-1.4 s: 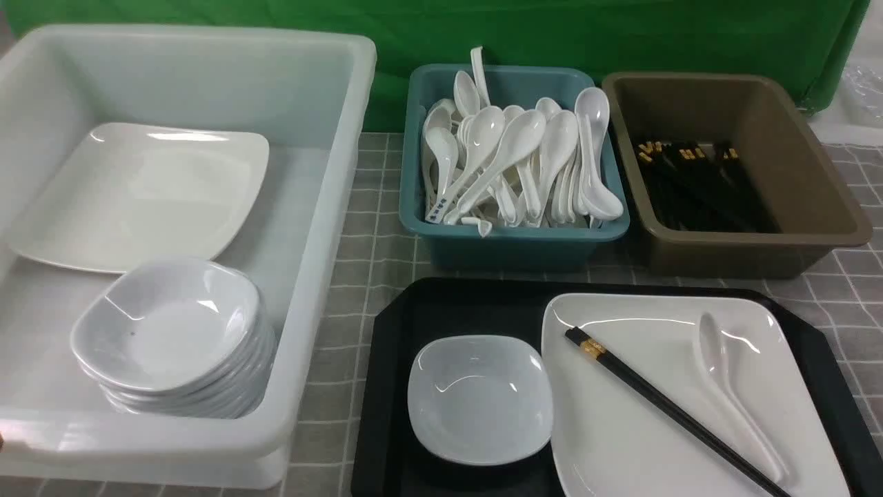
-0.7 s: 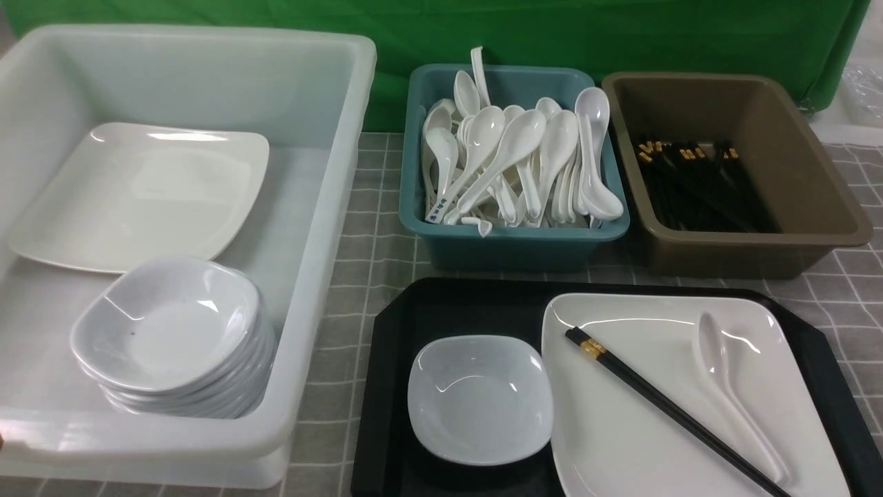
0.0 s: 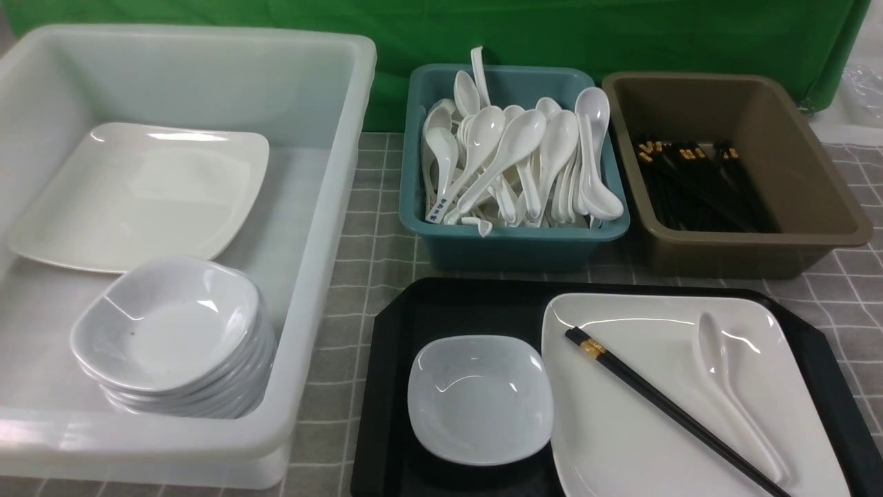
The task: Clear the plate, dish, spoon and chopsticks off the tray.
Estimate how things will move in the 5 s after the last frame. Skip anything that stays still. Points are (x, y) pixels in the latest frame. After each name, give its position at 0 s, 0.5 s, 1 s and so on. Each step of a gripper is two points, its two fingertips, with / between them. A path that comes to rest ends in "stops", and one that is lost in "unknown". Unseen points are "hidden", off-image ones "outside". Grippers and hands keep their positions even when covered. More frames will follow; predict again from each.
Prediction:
white soup spoon: (735, 392) (735, 392) (735, 392) (735, 392) (735, 392) (714, 342) (679, 258) (644, 174) (545, 64) (474, 89) (470, 104)
robot's left gripper: outside outside (151, 262)/(152, 262) (257, 314)/(257, 314) (223, 293)/(224, 294) (116, 315)/(117, 316) (116, 316)/(117, 317) (104, 289)/(104, 290) (90, 268)/(91, 269) (97, 285)/(98, 286) (95, 287)/(96, 288)
robot's right gripper: outside outside outside outside (765, 386)/(791, 378) (730, 401)/(755, 391) (725, 416)/(745, 408) (662, 258)/(677, 253) (535, 74)/(554, 74) (576, 86)/(604, 81) (729, 189)/(745, 182)

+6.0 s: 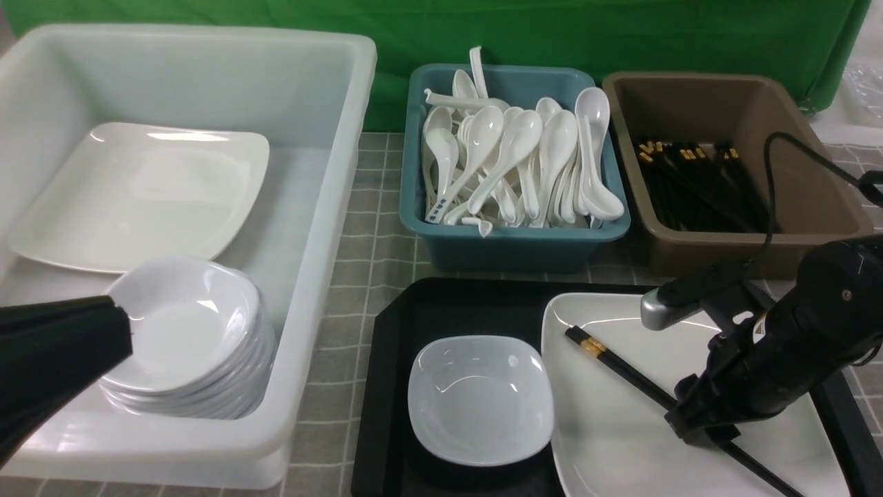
black chopsticks with gold bands: (684, 416) (687, 416) (727, 407) (709, 333) (690, 258) (672, 184) stops
large white square plate: (691, 403) (691, 403) (691, 403) (691, 403) (691, 403) (691, 403) (691, 403) (687, 396) (695, 385) (566, 239) (246, 47)
robot's left gripper: (111, 327)/(112, 328) (115, 330)/(115, 331) (114, 327)/(115, 328) (68, 230)/(69, 231) (63, 222)/(64, 223) (75, 249)/(77, 250) (90, 283)/(91, 284) (91, 285)/(92, 286) (91, 285)/(92, 286) (40, 270)/(41, 271) outside
robot's right gripper: (686, 429)/(723, 406) (669, 418)/(694, 400) (715, 417)/(724, 407) (764, 118)/(778, 119) (704, 100)/(740, 104) (709, 218)/(731, 211) outside/(611, 455) outside/(580, 453) (604, 455)/(616, 441) (583, 287)/(590, 279) (141, 62)/(142, 50)

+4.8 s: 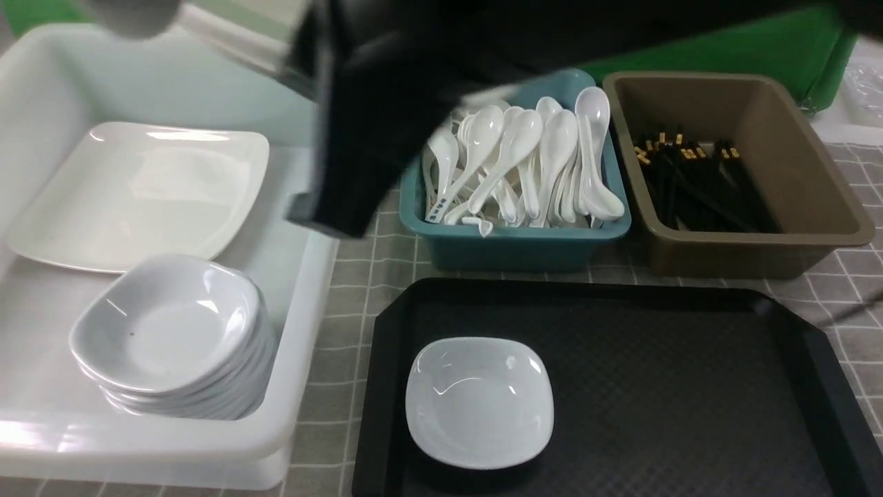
large white square plate: (338, 25) (108, 80) (128, 145) (136, 172) (142, 193) stops
small white dish: (479, 402) (479, 402) (479, 402) (479, 402) (479, 402) (479, 402) (479, 402) (479, 402) (479, 402) (477, 393) (479, 352)
robot's left gripper: outside outside outside outside outside outside (137, 428)/(138, 430) (449, 452)/(450, 452) (562, 431)/(579, 451) (522, 411)/(558, 446) (570, 419)/(573, 423)
robot's right gripper: (293, 36)/(297, 24) (147, 127)/(148, 118) (172, 197)/(172, 190) (168, 209)/(170, 173) (198, 180)/(213, 135) outside (621, 170)/(625, 166) outside outside stops

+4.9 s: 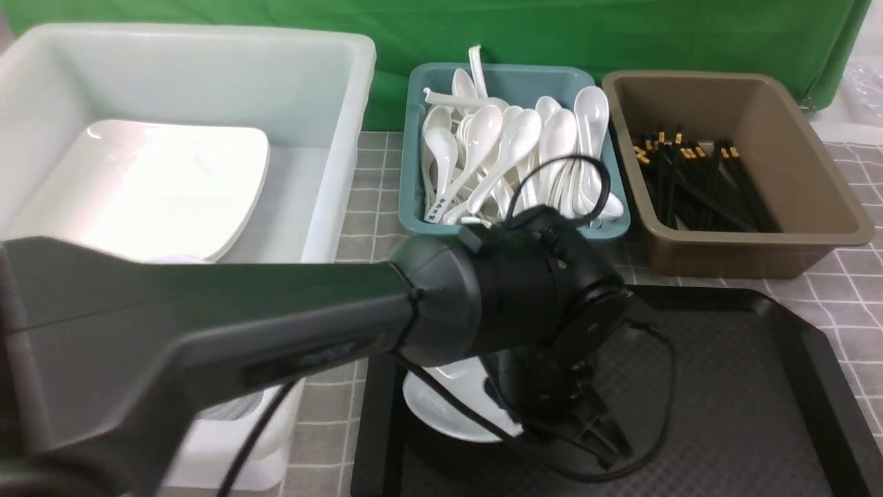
small white dish: (475, 382) (381, 279) (169, 246) (163, 299) (164, 318) stops
robot's left gripper: (532, 423)/(546, 436) (419, 239)/(422, 241) (209, 293)/(212, 296) (194, 313)/(235, 348) (167, 246)/(198, 264) (173, 343)/(175, 344) (197, 440)/(198, 441) (197, 440)/(198, 441) (197, 440)/(199, 441) (197, 440)/(199, 441) (174, 416)/(175, 417)

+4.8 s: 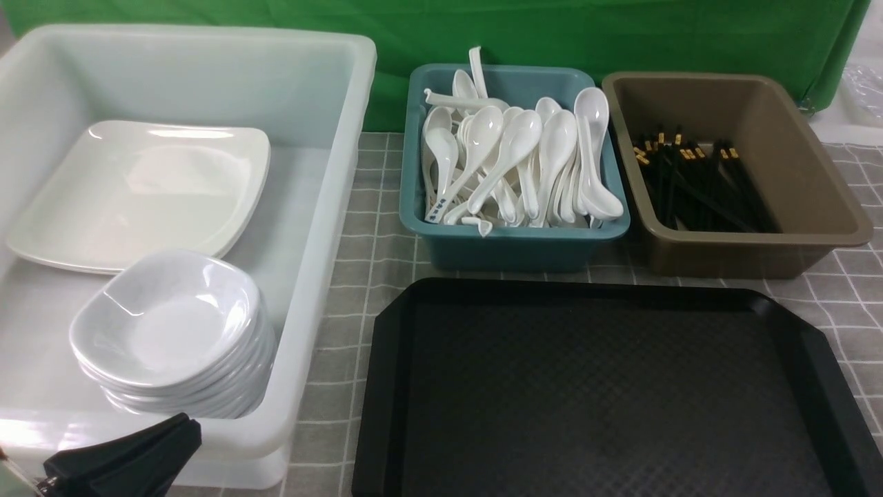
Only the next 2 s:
robot's left gripper: (197, 438)/(198, 439) outside outside stops

